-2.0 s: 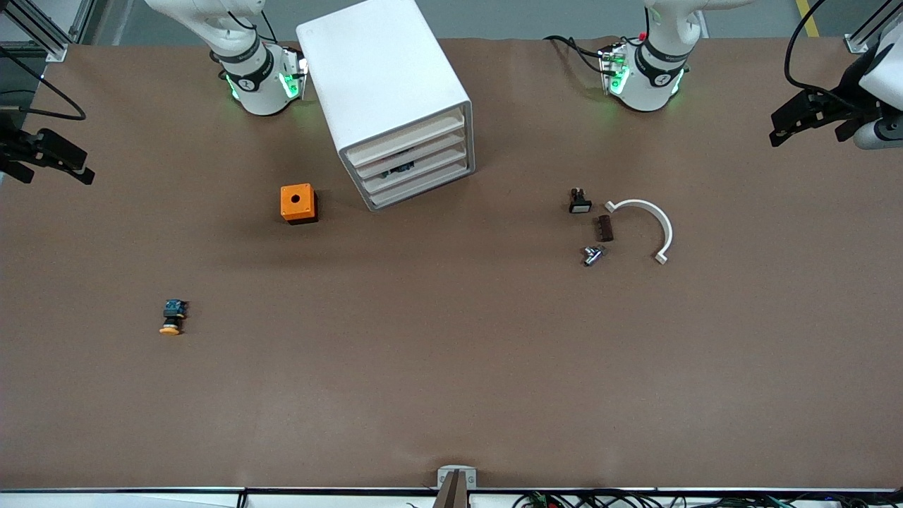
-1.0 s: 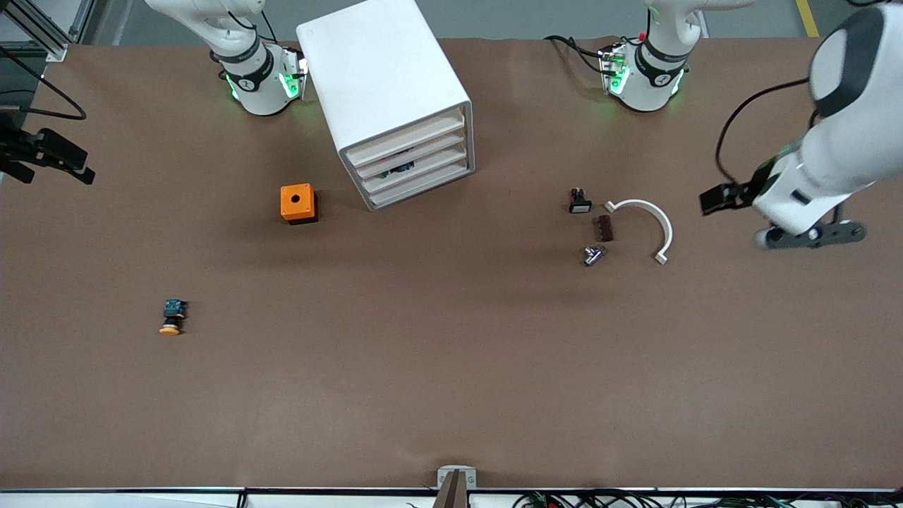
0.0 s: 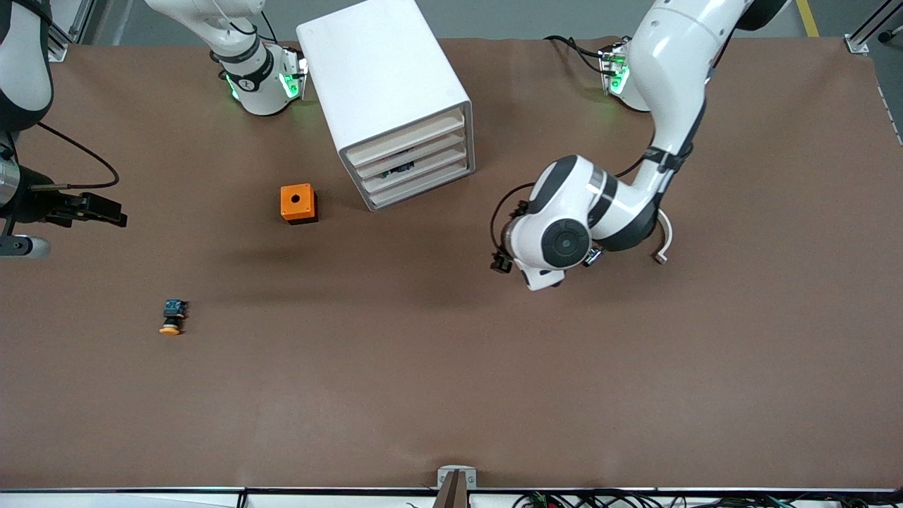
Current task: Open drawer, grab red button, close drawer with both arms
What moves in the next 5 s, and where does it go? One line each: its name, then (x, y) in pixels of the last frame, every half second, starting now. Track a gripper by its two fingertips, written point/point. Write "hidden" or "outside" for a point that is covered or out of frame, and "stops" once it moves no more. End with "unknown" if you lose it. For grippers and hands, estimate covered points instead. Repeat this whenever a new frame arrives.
red push button: hidden hidden hidden hidden hidden (418, 197) (427, 221) (428, 225) (429, 226) (430, 226) (410, 230)
white drawer: (394, 127) (394, 127) (394, 127) (394, 127) (396, 132) (414, 166) (425, 187) stops
robot's left gripper: (494, 253)/(510, 216) (455, 224)/(455, 186) (433, 193)/(426, 166) (422, 168)/(417, 148) (417, 157)/(416, 152) (445, 212)/(444, 207) (453, 233)/(451, 224) (461, 252)/(459, 230) (495, 288)/(495, 248) (511, 289)/(520, 248) (503, 282)/(518, 244)
robot's right gripper: (73, 222)/(124, 221) (126, 215)/(171, 230) (170, 213)/(212, 234) (195, 211)/(232, 238) (248, 208)/(281, 238) (341, 202)/(371, 233) (390, 200)/(415, 232) (409, 200)/(432, 232) (416, 206)/(438, 237) (427, 213)/(438, 229) (423, 214)/(434, 228)

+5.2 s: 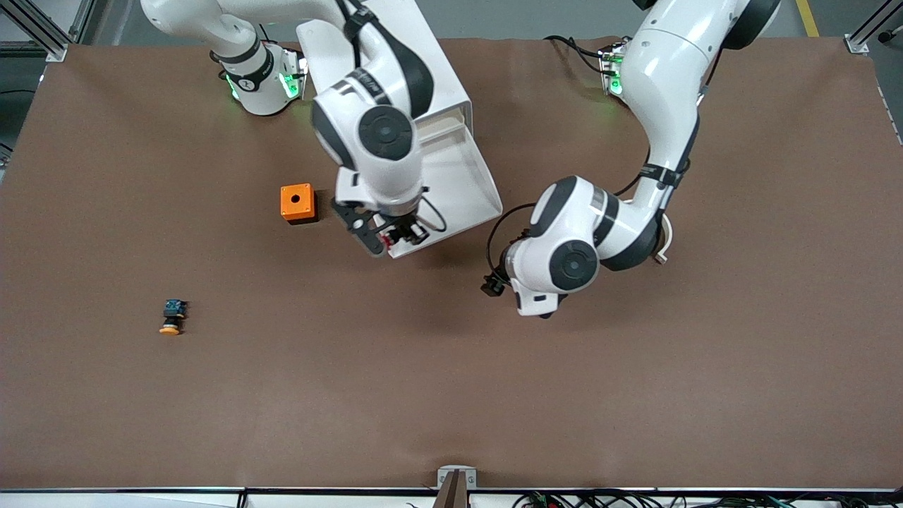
red push button: (398, 233) (291, 272) (220, 298) (207, 306) (210, 313) stops
white drawer: (426, 189) (418, 174) (406, 150) (394, 129) stops
robot's left gripper: (487, 278)/(511, 246) (448, 248)/(483, 230) (414, 206)/(448, 190) (399, 172)/(432, 154) (424, 209)/(457, 187) (533, 284)/(568, 255) (651, 270)/(695, 244) (726, 213)/(782, 199) (758, 170)/(819, 161) (753, 155)/(814, 149) (750, 146)/(811, 142)
robot's right gripper: (394, 223)/(407, 237) (279, 269)/(298, 276) (206, 296)/(224, 298) (201, 301)/(219, 302) (201, 311)/(218, 311) (195, 310)/(227, 310) (154, 296)/(196, 295) (98, 245)/(147, 246) (81, 234)/(134, 236) (73, 236)/(126, 239) (61, 233)/(117, 236)

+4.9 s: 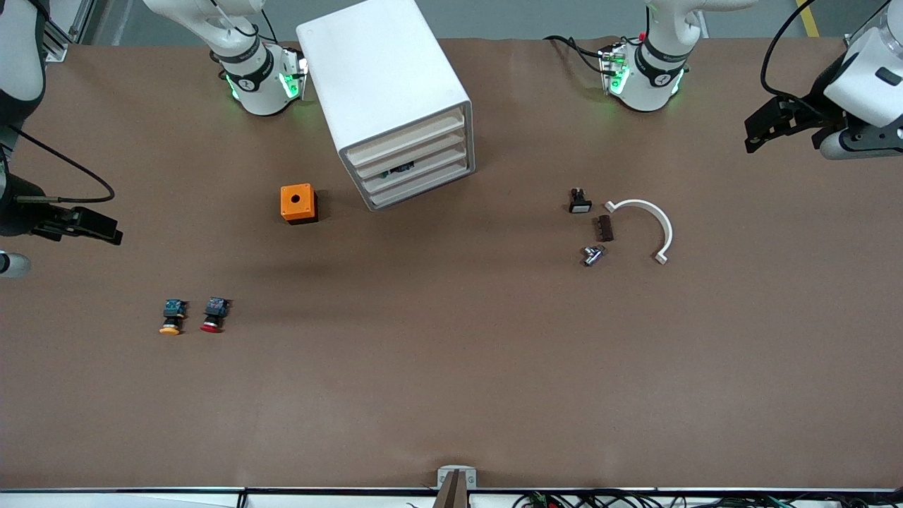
robot's right gripper: (63, 235)/(118, 239) (51, 213)/(108, 217) (66, 204)/(120, 207) (65, 202)/(119, 205) (67, 196)/(121, 200) (67, 196)/(120, 199) (66, 196)/(120, 199) (65, 196)/(119, 199) (65, 195)/(119, 199) (59, 193)/(114, 196) (55, 189)/(111, 192)

